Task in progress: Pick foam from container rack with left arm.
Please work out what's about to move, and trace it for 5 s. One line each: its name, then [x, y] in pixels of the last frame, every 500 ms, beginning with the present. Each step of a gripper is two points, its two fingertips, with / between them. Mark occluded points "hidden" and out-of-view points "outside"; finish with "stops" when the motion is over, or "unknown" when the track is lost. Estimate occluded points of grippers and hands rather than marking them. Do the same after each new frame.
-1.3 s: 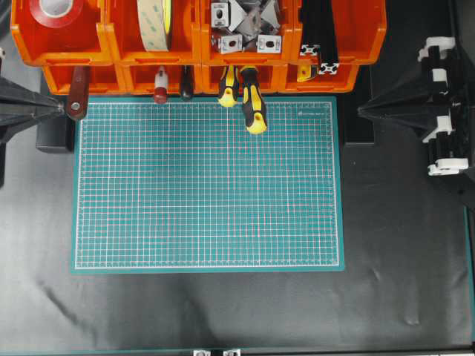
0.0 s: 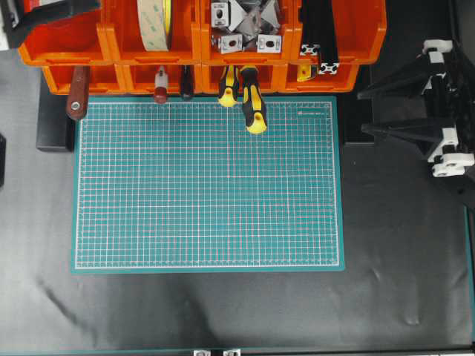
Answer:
beige foam tape roll: [154, 15] [154, 15] [154, 15] [154, 14] [152, 13] [156, 53] [165, 123] [175, 192] [188, 207] [201, 222] [214, 234]
left gripper: outside outside outside outside outside outside outside [149, 197]/[159, 234] [169, 206]/[176, 246] [189, 215]/[193, 257] [205, 220]/[207, 264]
right gripper: [358, 96]/[361, 128] [362, 106]/[367, 138] [366, 116]/[373, 148] [367, 118]/[374, 151] [367, 118]/[374, 151] [367, 118]/[375, 151] [369, 118]/[377, 151] [370, 118]/[379, 151] [375, 116]/[384, 149] [380, 114]/[389, 147] [384, 113]/[393, 146]

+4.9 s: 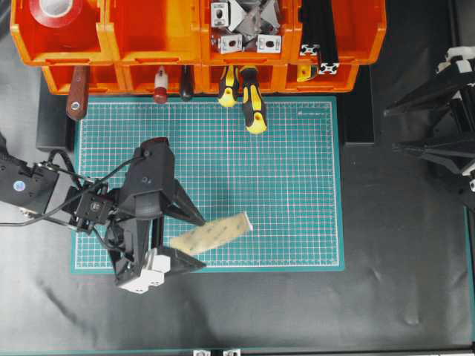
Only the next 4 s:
beige foam tape roll: [211, 234] [225, 237] [239, 233] stops
left gripper: [205, 222]/[206, 266] [206, 212]/[207, 257] [182, 203]/[174, 255] [95, 169]/[68, 231] outside outside outside outside outside
right gripper: [384, 113]/[393, 146] [384, 113]/[393, 146] [387, 111]/[396, 145] [387, 111]/[396, 145] [394, 103]/[403, 138] [402, 95]/[409, 131] [408, 88]/[415, 125] stops

